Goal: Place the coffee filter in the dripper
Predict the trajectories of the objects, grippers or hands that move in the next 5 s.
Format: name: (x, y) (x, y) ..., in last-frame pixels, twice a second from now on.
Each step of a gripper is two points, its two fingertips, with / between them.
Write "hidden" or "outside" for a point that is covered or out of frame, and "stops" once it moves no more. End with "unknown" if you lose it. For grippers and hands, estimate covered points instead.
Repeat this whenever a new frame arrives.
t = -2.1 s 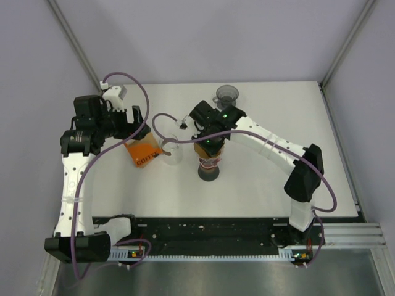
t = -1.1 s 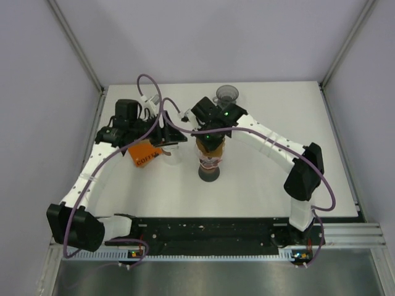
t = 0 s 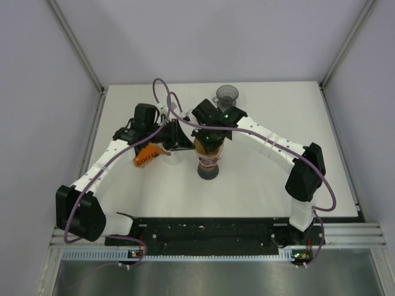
opened brown paper filter: (209, 145) (209, 144) hidden hidden (209, 142) (209, 142) (237, 137) (273, 130) (284, 128) stops
pink dripper on dark carafe: (209, 160) (209, 160) (209, 160) (209, 160) (209, 160) (209, 160) (233, 154) (265, 147) (274, 145) stops
left gripper: (195, 147)/(193, 143) (196, 147)/(193, 144) (180, 135)/(171, 125) (165, 123)/(148, 106) (141, 117)/(123, 100) (137, 117)/(118, 100) (136, 117)/(117, 100) (136, 118)/(117, 100) (136, 121)/(118, 103) (135, 125)/(120, 107) (136, 128)/(121, 110)
right gripper: (209, 151)/(212, 150) (212, 145)/(215, 144) (199, 155)/(203, 154) (186, 165)/(191, 164) (174, 195)/(177, 191) (196, 188)/(199, 179) (222, 179)/(224, 168) (249, 168)/(252, 157) (217, 142)/(223, 138) (202, 113)/(197, 97) (210, 104)/(204, 86)

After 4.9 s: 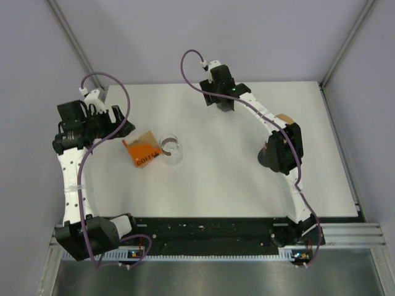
smoky grey dripper: (226, 97) (224, 96) (222, 95) (218, 99) (194, 115) (171, 131) (169, 133) (167, 135) stops
orange coffee filter box: (143, 149) (143, 149) (143, 149) (143, 149) (143, 149) (143, 149) (143, 149) (143, 149) (143, 149) (143, 149) (140, 157)
flat brown paper filter: (143, 144) (143, 144) (143, 144) (143, 144) (143, 144) (143, 144) (143, 144) (143, 144) (143, 144) (143, 144) (141, 153)
left gripper: (136, 128)/(121, 110) (136, 128)/(121, 110) (136, 129)/(122, 111) (136, 129)/(122, 111) (135, 130)/(121, 112) (135, 130)/(120, 113) (134, 131)/(119, 113) (133, 132)/(119, 114) (127, 133)/(118, 114) (129, 141)/(124, 125) (125, 150)/(123, 140)
right gripper: (207, 105)/(201, 85) (216, 101)/(212, 89) (225, 97)/(224, 92) (225, 99)/(224, 94) (200, 112)/(200, 108) (174, 126)/(176, 122) (172, 127)/(174, 122) (169, 129)/(171, 123) (167, 129)/(169, 119) (179, 121)/(172, 116) (185, 125)/(174, 121)

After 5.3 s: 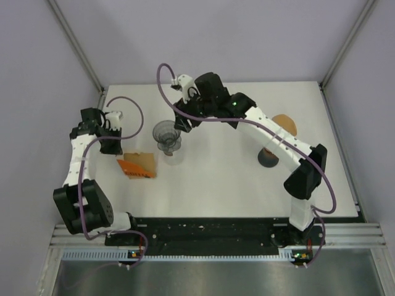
orange coffee filter box: (138, 165) (142, 173) (146, 177) (147, 178) stops
flat brown paper filter: (139, 163) (143, 171) (147, 176) (148, 177) (148, 178) (148, 178) (148, 178) (148, 179) (151, 178) (155, 176) (166, 175)
left gripper: (120, 156)/(120, 151) (125, 163)/(125, 158) (130, 166)/(129, 162) (131, 167)/(130, 163) (131, 167)/(130, 163) (131, 167)/(130, 163) (131, 167)/(130, 163) (132, 169)/(131, 165) (132, 170)/(130, 166) (132, 168)/(130, 162) (142, 164)/(137, 147)
right gripper: (187, 132)/(175, 128) (184, 163)/(171, 155) (178, 180)/(165, 171) (171, 185)/(159, 177) (167, 185)/(157, 179) (163, 185)/(156, 180) (160, 183)/(155, 179) (159, 180)/(155, 178) (162, 178)/(159, 175) (169, 174)/(166, 172) (177, 172)/(175, 170)

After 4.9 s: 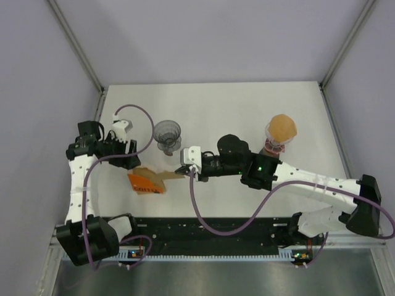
flat brown paper filter: (166, 176) (165, 168) (164, 160) (154, 149) (131, 135) (129, 132) (131, 130) (138, 129) (144, 128) (166, 110) (181, 102)
left gripper: (141, 165)/(136, 147) (147, 162)/(143, 149) (153, 159)/(150, 151) (148, 152)/(146, 149) (127, 140)/(124, 142) (127, 138)/(124, 139) (128, 138)/(125, 139) (131, 140)/(128, 140) (134, 142)/(131, 141) (144, 147)/(141, 137) (166, 147)/(164, 139)
right gripper: (177, 173)/(175, 171) (176, 164)/(175, 161) (175, 154)/(175, 152) (174, 144)/(176, 137) (170, 137)/(176, 115) (153, 139)/(157, 123) (150, 139)/(153, 126) (153, 137)/(155, 129) (156, 134)/(157, 131) (174, 117)/(174, 114) (185, 108)/(186, 106)

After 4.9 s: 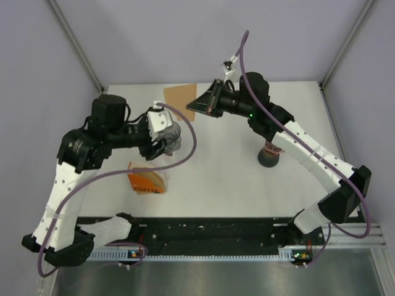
flat brown paper filter: (181, 101) (182, 108) (180, 105) (182, 117) (184, 129) (186, 140) (187, 147) (194, 153) (200, 158) stops
left gripper: (167, 146)/(164, 139) (164, 150)/(164, 134) (175, 133)/(173, 113) (177, 137)/(175, 124) (178, 142)/(177, 135) (180, 147)/(179, 145) (182, 153)/(181, 151) (184, 165)/(181, 150) (182, 162)/(181, 153) (186, 157)/(186, 151) (187, 158)/(186, 151)
right gripper: (186, 108)/(186, 105) (183, 112)/(185, 110) (183, 110)/(185, 108) (194, 122)/(196, 109) (204, 135)/(207, 110) (205, 145)/(208, 116) (190, 153)/(192, 132) (189, 155)/(191, 148) (195, 160)/(196, 156) stops

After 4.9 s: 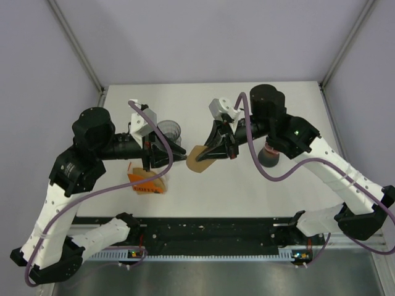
left gripper: (187, 158)/(186, 151) (186, 157)/(186, 152) (186, 154)/(185, 150) (186, 155)/(186, 151) (187, 157)/(186, 152) (188, 157)/(187, 151) (188, 157)/(186, 150) (187, 154)/(186, 149) (186, 152)/(185, 148) (184, 148)/(181, 140) (184, 149)/(183, 144)
right gripper: (196, 160)/(197, 157) (196, 159)/(197, 157) (196, 160)/(197, 157) (196, 159)/(197, 156) (195, 158)/(196, 155) (194, 156)/(195, 152) stops

